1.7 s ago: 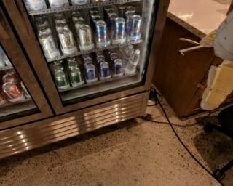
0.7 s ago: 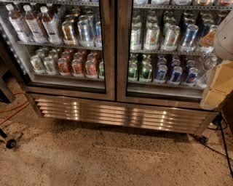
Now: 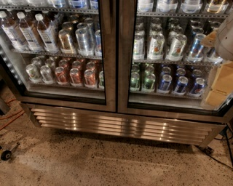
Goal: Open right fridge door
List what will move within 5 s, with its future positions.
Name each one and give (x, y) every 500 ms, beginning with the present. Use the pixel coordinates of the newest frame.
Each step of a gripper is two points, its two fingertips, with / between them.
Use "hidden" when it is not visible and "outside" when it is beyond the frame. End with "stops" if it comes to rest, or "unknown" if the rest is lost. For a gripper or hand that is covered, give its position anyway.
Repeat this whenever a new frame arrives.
steel-framed glass fridge door: (177, 59) (177, 64) (178, 70) stops
robot gripper: (201, 43)/(205, 108) (200, 43)/(205, 108) (199, 43)/(204, 108) (196, 46)/(200, 114) (188, 53)/(193, 128) (170, 53)/(176, 128) (174, 56)/(180, 129) (178, 60)/(189, 131) (178, 61)/(192, 132) (175, 60)/(191, 131) (166, 57)/(180, 128)

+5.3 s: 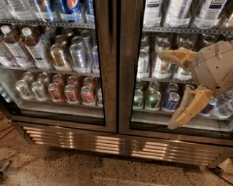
robot gripper: (158, 55)/(171, 127) (148, 54)/(160, 128) (145, 56)/(158, 128) (146, 58)/(161, 128) (146, 61)/(164, 128) (151, 59)/(162, 127) (155, 58)/(160, 127) (157, 58)/(158, 126) (154, 61)/(158, 124) (153, 55)/(156, 122) (151, 50)/(154, 119)

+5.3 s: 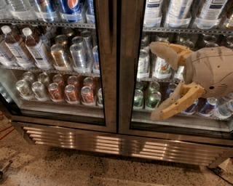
steel-framed glass fridge door: (178, 70) (178, 70) (178, 70) (178, 70) (178, 70) (178, 70) (178, 70) (178, 70) (184, 73) (191, 77) (191, 77)
robot gripper: (150, 46)/(153, 117) (150, 40)/(149, 102) (149, 37)/(146, 92) (149, 35)/(145, 87) (152, 38)/(143, 87) (154, 39)/(142, 85) (156, 35)/(140, 80) (157, 30)/(139, 74) (165, 27)/(138, 70) (172, 22)/(137, 65) (174, 18)/(135, 57)

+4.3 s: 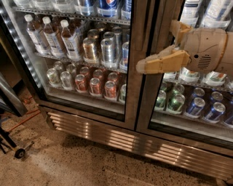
steel-framed glass fridge door: (191, 77) (191, 77) (191, 77) (194, 78) (194, 78) (194, 77) (193, 76) (186, 73) (166, 66) (148, 60) (148, 61)
robot gripper: (172, 24)/(137, 67) (173, 19)/(136, 59) (175, 15)/(134, 51) (179, 16)/(136, 48) (178, 16)/(134, 44) (172, 16)/(137, 34) (164, 14)/(142, 27) (142, 24)/(139, 30) (138, 28)/(137, 32) (137, 30)/(136, 35) (136, 40)/(135, 44)

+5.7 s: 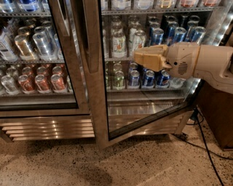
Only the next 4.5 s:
steel-framed glass fridge door: (149, 61) (149, 61) (150, 61) (151, 62) (153, 62) (154, 62) (156, 60) (157, 59) (185, 64) (213, 69)
robot gripper: (135, 53)/(134, 57) (133, 58)/(132, 61) (130, 62)/(130, 66) (134, 83)/(133, 86) (138, 104)/(137, 107) (137, 107)/(136, 110) (135, 117)/(135, 121) (135, 117)/(134, 121) stops

